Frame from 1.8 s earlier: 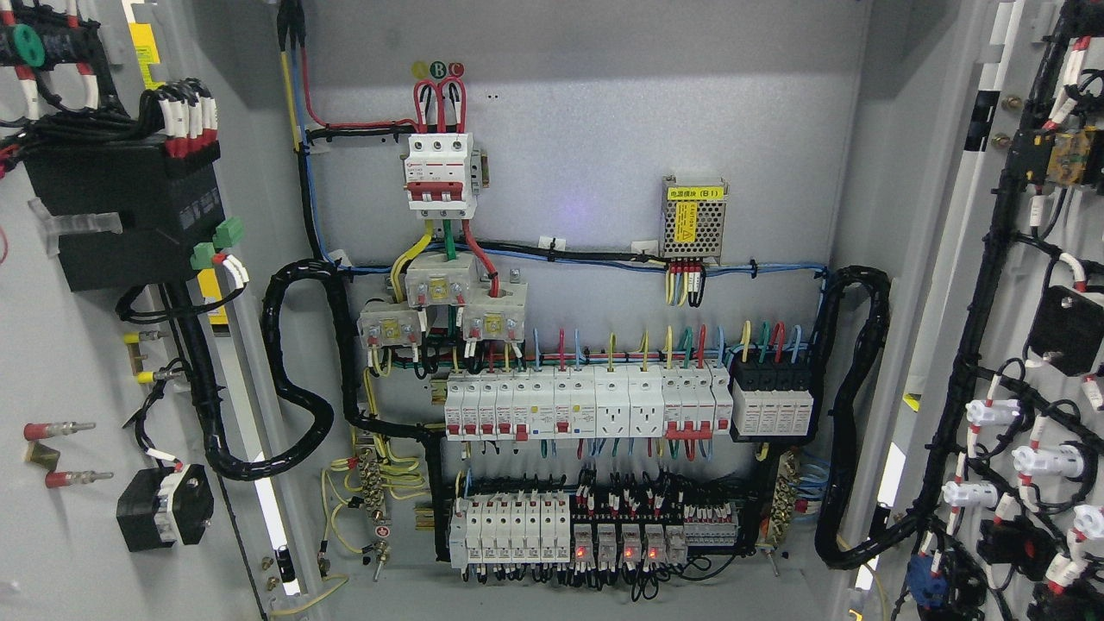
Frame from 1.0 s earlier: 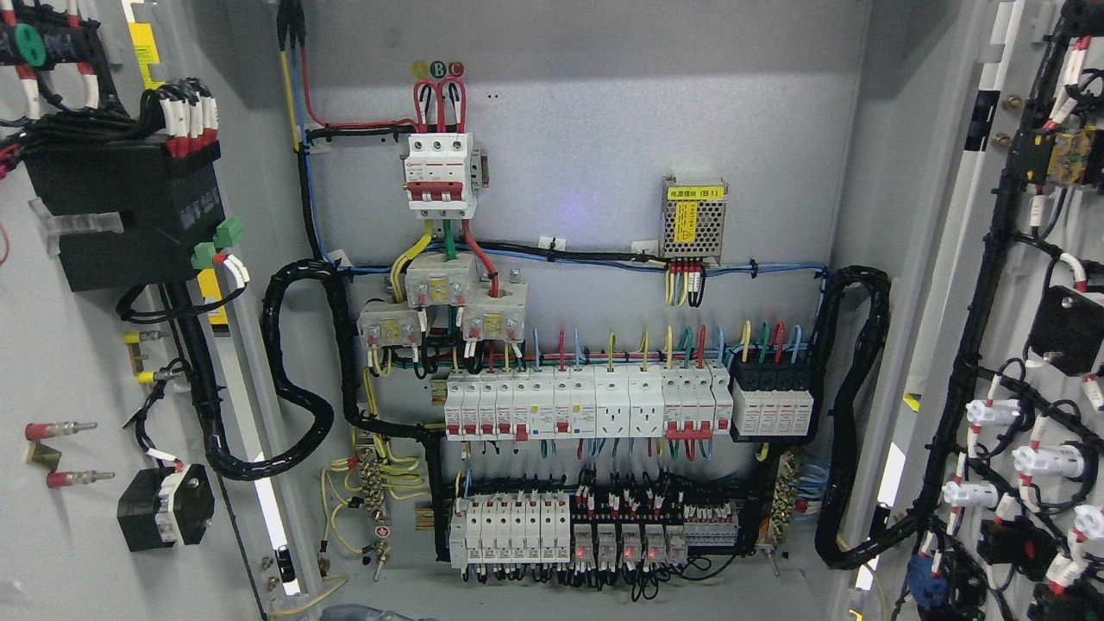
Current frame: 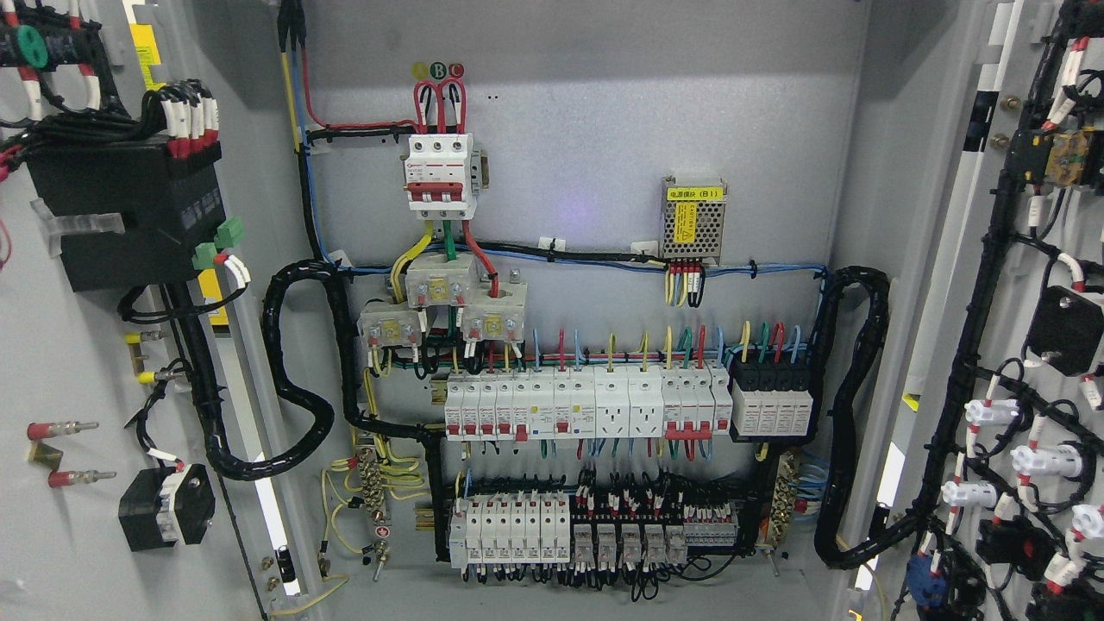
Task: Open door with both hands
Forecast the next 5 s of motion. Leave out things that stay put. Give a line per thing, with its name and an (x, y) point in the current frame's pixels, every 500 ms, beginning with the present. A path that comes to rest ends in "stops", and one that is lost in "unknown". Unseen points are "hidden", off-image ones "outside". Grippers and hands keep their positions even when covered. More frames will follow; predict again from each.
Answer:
grey cabinet door with black meter: (110, 328) (110, 328) (110, 328) (110, 328) (109, 328) (107, 329) (102, 331) (95, 334) (90, 338) stops

